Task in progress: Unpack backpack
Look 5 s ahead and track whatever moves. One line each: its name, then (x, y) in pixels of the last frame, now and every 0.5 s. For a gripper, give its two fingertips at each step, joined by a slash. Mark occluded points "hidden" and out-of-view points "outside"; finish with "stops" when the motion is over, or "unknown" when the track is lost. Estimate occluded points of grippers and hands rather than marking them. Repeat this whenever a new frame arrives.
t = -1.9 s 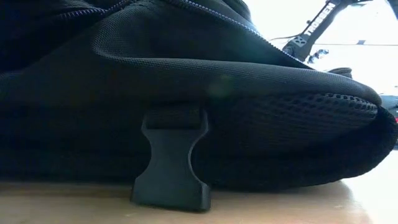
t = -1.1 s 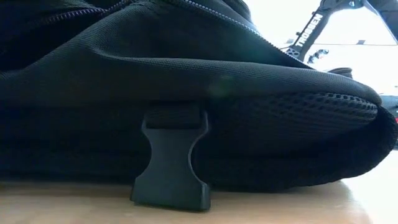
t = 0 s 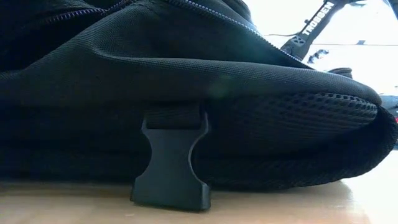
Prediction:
robot's left gripper: (192, 139)/(192, 139) (205, 135)/(205, 135) (224, 125)/(224, 125) (224, 132)/(224, 132) (234, 125)/(234, 125) (235, 123)/(235, 123) (250, 131)/(250, 131) (237, 125)/(237, 125) (238, 134)/(238, 134) (240, 124)/(240, 124) (209, 125)/(209, 125)
robot's right gripper: (220, 100)/(230, 118) (235, 113)/(248, 127) (267, 129)/(280, 141) (266, 108)/(277, 124) (280, 119)/(296, 131) (300, 127)/(319, 137) (282, 132)/(302, 147) (279, 132)/(300, 148) (260, 106)/(274, 129) (266, 97)/(280, 118) (279, 117)/(299, 133)

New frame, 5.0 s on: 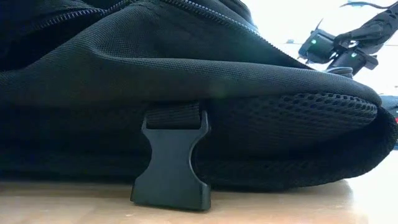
black backpack: (180, 103) (180, 103) (180, 103) (180, 103) (180, 103) (180, 103) (170, 104) (139, 98) (118, 95) (117, 101) (116, 103)
blue first aid kit: hidden hidden hidden hidden hidden (326, 53) (333, 37) (333, 33) (321, 26) (312, 21) (311, 38)
robot's left gripper: (209, 125)/(209, 125) (221, 141)/(221, 141) (224, 143)/(224, 143) (239, 140)/(239, 140) (228, 95)/(228, 95) outside (257, 30)/(264, 22) (176, 65)/(177, 66) outside outside (133, 81)/(127, 93)
robot's right gripper: (279, 117)/(299, 133) (266, 129)/(285, 147) (264, 119)/(282, 139) (252, 92)/(263, 115) (272, 105)/(278, 115) (309, 50)/(309, 64) (318, 31)/(315, 46) (361, 20)/(350, 44) (319, 44)/(314, 75) outside/(316, 26) (352, 19)/(340, 52)

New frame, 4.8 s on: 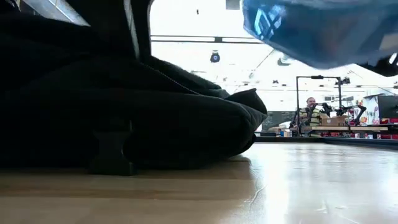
black backpack: (115, 105) (118, 100) (121, 95) (116, 92) (110, 90) (109, 90) (126, 99) (134, 100) (133, 100) (127, 104) (124, 106)
blue first aid kit: (323, 29) (293, 52) (263, 75) (221, 81) (180, 87) (146, 92) hidden (227, 112) (227, 113) (225, 115) (228, 116)
robot's left gripper: (149, 58)/(137, 69) (155, 44)/(155, 44) outside (172, 15)/(175, 19) outside outside outside outside (71, 79)/(39, 93) (84, 109)/(83, 111) (88, 50)/(88, 50)
robot's right gripper: outside/(344, 30) (300, 33)/(297, 60) (251, 63)/(254, 83) (229, 73)/(233, 91) (142, 67)/(147, 86) (149, 105)/(171, 126) (273, 115)/(261, 92) (306, 77)/(295, 48) (208, 90)/(203, 60) (229, 76)/(220, 52) (203, 121)/(203, 101)

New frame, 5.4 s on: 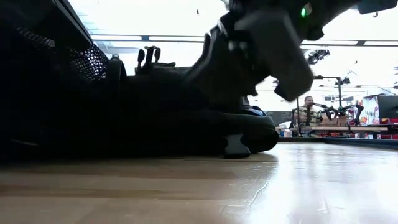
black backpack: (124, 106) (124, 106) (124, 106) (112, 107) (127, 107) (203, 106) (235, 107) (239, 110) (246, 111) (232, 103) (226, 90)
blue first aid kit: (228, 116) (228, 116) (228, 116) hidden hidden hidden hidden hidden hidden (348, 96) hidden
robot's left gripper: (89, 49)/(89, 49) (103, 47)/(103, 47) (119, 44)/(119, 44) (109, 46)/(109, 46) (99, 58)/(99, 58) (39, 100)/(37, 106) (73, 37)/(68, 42) (150, 103)/(142, 114) (153, 103)/(153, 103) (104, 113)/(104, 113) outside
robot's right gripper: (172, 116)/(174, 106) (152, 106)/(165, 100) (144, 127)/(166, 119) (198, 137)/(206, 122) (201, 140)/(201, 139) (240, 133)/(240, 133) (232, 106)/(232, 106) (239, 106)/(239, 106) (277, 107)/(277, 107) (310, 49)/(310, 49) (326, 7)/(326, 7)

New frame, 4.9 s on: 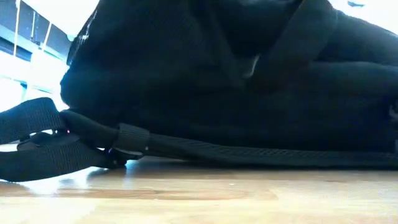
black backpack: (227, 87) (221, 100) (221, 100) (224, 101) (227, 104) (227, 107) (227, 101) (227, 101) (227, 101) (229, 106) (232, 113)
robot's left gripper: outside outside outside (223, 81)/(222, 91) (217, 59)/(218, 70) (213, 98)/(214, 102) (235, 28)/(235, 28) (235, 29)/(235, 29) (232, 34)/(232, 34) (207, 73)/(207, 73) (167, 128)/(167, 128)
robot's right gripper: (307, 6)/(307, 6) (364, 62)/(359, 60) (293, 109)/(285, 97) (281, 103)/(271, 92) (289, 110)/(277, 98) (285, 105)/(275, 96) (274, 107)/(266, 94) (260, 140)/(242, 113) (231, 139)/(217, 120) (231, 129)/(230, 128) (276, 119)/(276, 119)

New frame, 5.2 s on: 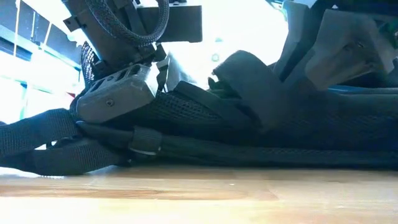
black backpack: (233, 115) (230, 115) (233, 114) (234, 112) (229, 110) (227, 107) (222, 100) (215, 92) (208, 84) (185, 88) (171, 90)
robot's left gripper: (166, 129)/(166, 129) (164, 131)/(164, 131) (163, 135)/(163, 135) (142, 147)/(142, 147) (109, 78)/(109, 78) outside outside (351, 32)/(366, 39) outside outside (70, 34)/(66, 35)
robot's right gripper: (284, 120)/(284, 120) (261, 133)/(251, 125) (262, 126)/(261, 125) outside outside outside outside outside outside (396, 83)/(396, 83) (285, 20)/(285, 20)

